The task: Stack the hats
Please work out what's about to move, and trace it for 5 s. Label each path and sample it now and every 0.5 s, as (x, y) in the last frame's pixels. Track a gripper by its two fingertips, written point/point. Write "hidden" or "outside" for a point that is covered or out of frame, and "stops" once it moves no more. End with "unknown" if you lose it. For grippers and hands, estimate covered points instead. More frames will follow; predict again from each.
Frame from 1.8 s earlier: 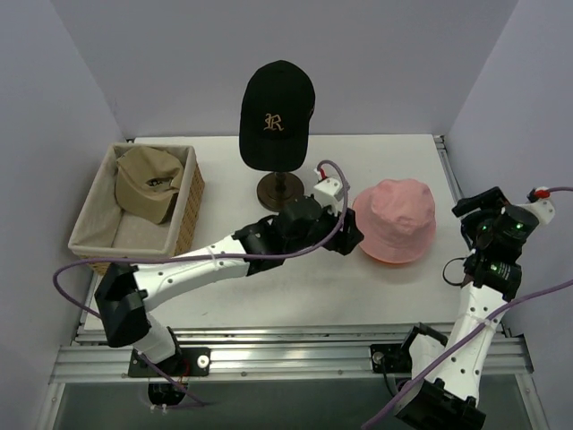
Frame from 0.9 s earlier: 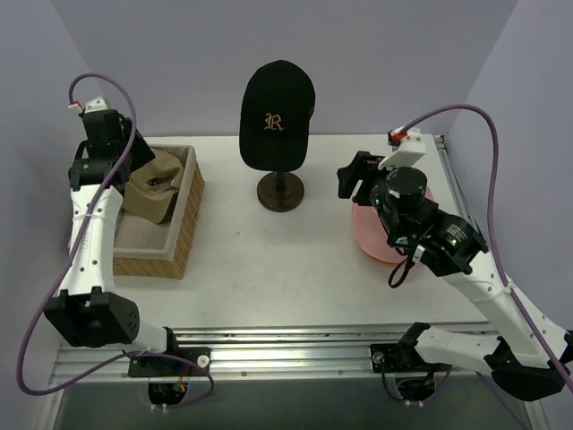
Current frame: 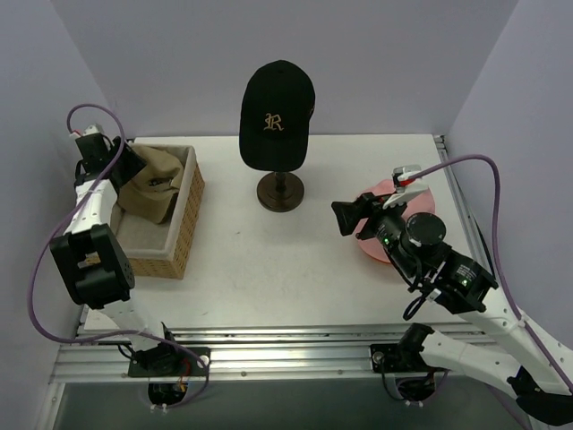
tan baseball cap: (149, 184) (149, 184) (149, 184) (149, 179) (161, 177) (174, 181) (184, 196) (189, 221) (211, 217) (279, 222) (288, 232)
robot's left gripper: (132, 172)/(144, 161) (134, 182)/(147, 171) (132, 180)/(146, 169) (146, 161)/(146, 161) (139, 125)/(139, 125) (193, 172)/(193, 172) (189, 179)/(189, 179) (184, 186)/(184, 186) (191, 195)/(193, 192) (190, 215)/(203, 229) (191, 198)/(210, 217)
robot's right gripper: (333, 203)/(356, 199) (335, 203)/(358, 200) (336, 203)/(358, 200) (335, 203)/(359, 200) (326, 201)/(349, 195) (266, 218)/(291, 198) (195, 257)/(222, 235) (198, 208)/(222, 197) (227, 189)/(231, 187) (276, 177)/(280, 175) (260, 211)/(263, 208)

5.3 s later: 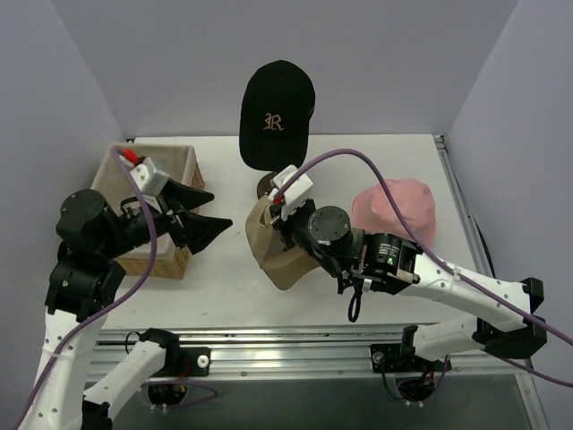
tan baseball cap: (283, 239) (280, 228) (293, 235) (281, 240) (291, 238) (285, 227) (267, 206) (260, 196) (252, 192) (241, 182) (213, 125)
robot's left gripper: (217, 195)/(234, 218) (245, 208)/(263, 234) (269, 214)/(290, 238) (252, 205)/(276, 230) (277, 220)/(277, 220) (273, 181)/(273, 181) (250, 175)/(250, 175) (241, 172)/(241, 172) (233, 172)/(233, 172) (225, 177)/(229, 177) (106, 165)/(128, 159)
robot's right gripper: (269, 207)/(272, 205) (284, 192)/(287, 190) (277, 201)/(280, 199) (279, 203)/(282, 201) (276, 206)/(279, 203) (295, 198)/(322, 184) (263, 258)/(292, 236) (245, 262)/(274, 246) (252, 251)/(271, 244) (262, 243)/(266, 241) (243, 165)/(247, 163)

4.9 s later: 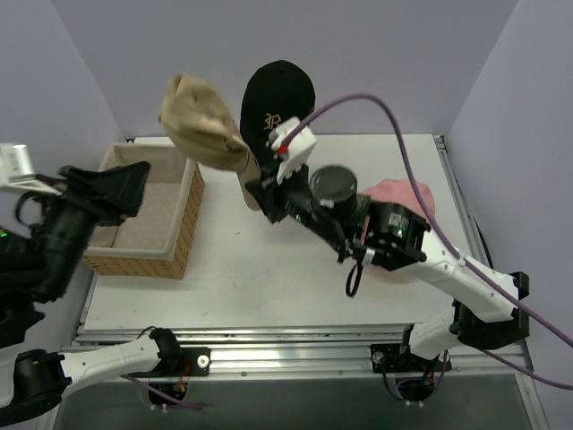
tan baseball cap: (209, 133) (233, 76) (263, 46) (276, 36) (278, 41) (278, 42) (278, 44) (278, 57) (278, 64) (278, 72) (278, 82)
robot's left gripper: (128, 165)/(150, 160) (160, 148)/(191, 149) (219, 116)/(242, 116) (246, 89)/(256, 92) (237, 78)/(245, 84) (244, 79)/(244, 80) (244, 75)/(244, 75) (250, 92)/(250, 92) (250, 97)/(250, 97) (250, 105)/(250, 105) (250, 114)/(250, 114)
robot's right gripper: (246, 184)/(250, 181) (249, 116)/(252, 115) (268, 79)/(269, 79) (291, 76)/(291, 76) (292, 78)/(291, 78) (290, 80)/(289, 81) (299, 78)/(298, 79) (298, 90)/(298, 92) (298, 95)/(297, 97) (298, 102)/(297, 103) (299, 111)/(298, 113)

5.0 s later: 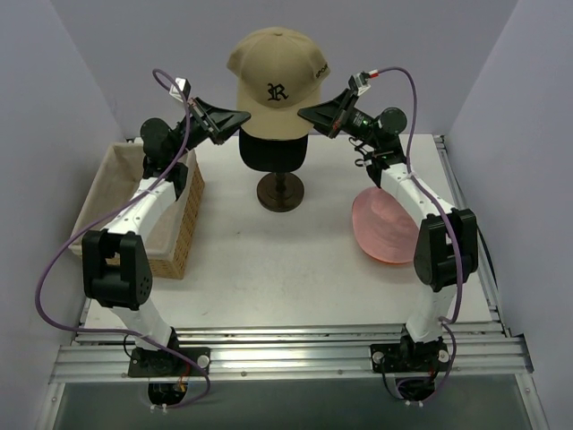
tan baseball cap: (278, 82) (278, 91) (281, 102) (282, 107) stops
robot's left gripper: (250, 115)/(250, 115) (250, 124)/(250, 124) (252, 138)/(252, 138) (254, 141)/(254, 141) (256, 149)/(257, 144) (252, 152)/(255, 147) (247, 149)/(251, 144) (245, 145)/(250, 140) (244, 144)/(250, 139) (245, 141)/(252, 136) (252, 127)/(253, 126)
robot's right gripper: (299, 112)/(298, 114) (299, 121)/(299, 123) (299, 134)/(299, 136) (300, 137)/(300, 139) (307, 132)/(307, 135) (313, 129)/(314, 133) (317, 134)/(320, 138) (312, 140)/(314, 142) (315, 140)/(319, 143) (327, 98)/(336, 101) (319, 99)/(327, 102)

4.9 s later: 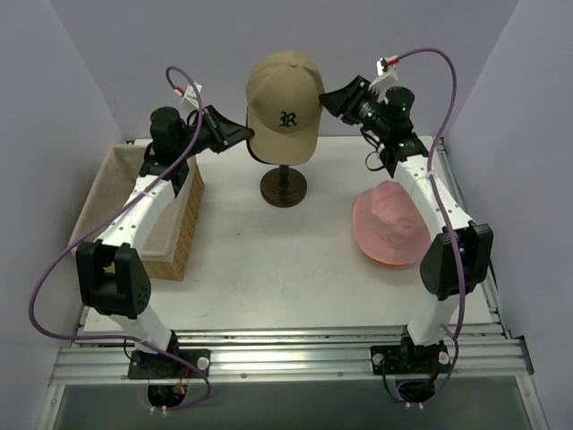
tan baseball cap: (285, 107) (283, 105) (281, 103) (282, 103) (282, 103) (285, 100) stops
black baseball cap: (284, 111) (282, 109) (281, 107) (281, 107) (281, 107) (284, 104) stops
mannequin head hat stand with dark round base: (284, 142) (284, 138) (285, 135) (285, 135) (286, 135) (287, 134) stops
robot's left gripper: (251, 130)/(253, 129) (245, 123)/(248, 122) (229, 128)/(237, 124) (234, 119)/(244, 114) (233, 111)/(245, 107) (242, 115)/(251, 112) (243, 114)/(252, 111) (243, 113)/(253, 109) (245, 114)/(255, 110) (213, 99)/(229, 93) (203, 120)/(220, 114)
robot's right gripper: (320, 95)/(327, 98) (304, 117)/(312, 119) (304, 115)/(315, 116) (331, 73)/(344, 74) (321, 82)/(333, 83) (319, 91)/(331, 91) (323, 87)/(334, 88) (317, 75)/(328, 76) (318, 83)/(329, 84) (325, 114)/(336, 116) (309, 125)/(320, 126)

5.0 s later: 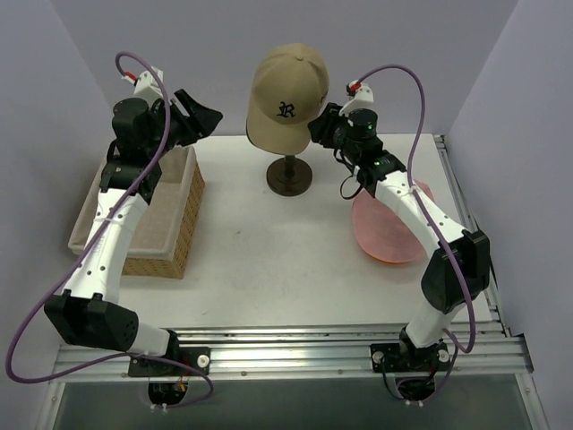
tan baseball cap: (287, 99) (286, 99) (284, 99) (281, 99) (268, 100) stops
black baseball cap: (286, 102) (285, 102) (285, 102) hidden (269, 103) stops
mannequin head hat stand with dark round base: (289, 130) (288, 130) (288, 130) (287, 132) (278, 138) stops
robot's left gripper: (203, 120)/(220, 114) (210, 146)/(227, 141) (225, 181)/(242, 178) (221, 184)/(239, 181) (209, 157)/(229, 153) (202, 105)/(223, 100) (223, 102)/(242, 99) (225, 102)/(245, 100) stops
robot's right gripper: (309, 125)/(320, 126) (312, 124)/(323, 124) (318, 126)/(330, 127) (307, 131)/(318, 131) (260, 148)/(272, 146) (275, 150)/(287, 147) (334, 77)/(345, 77) (317, 86)/(326, 86) (318, 82)/(328, 81) (311, 83)/(320, 82) (314, 86)/(322, 86)

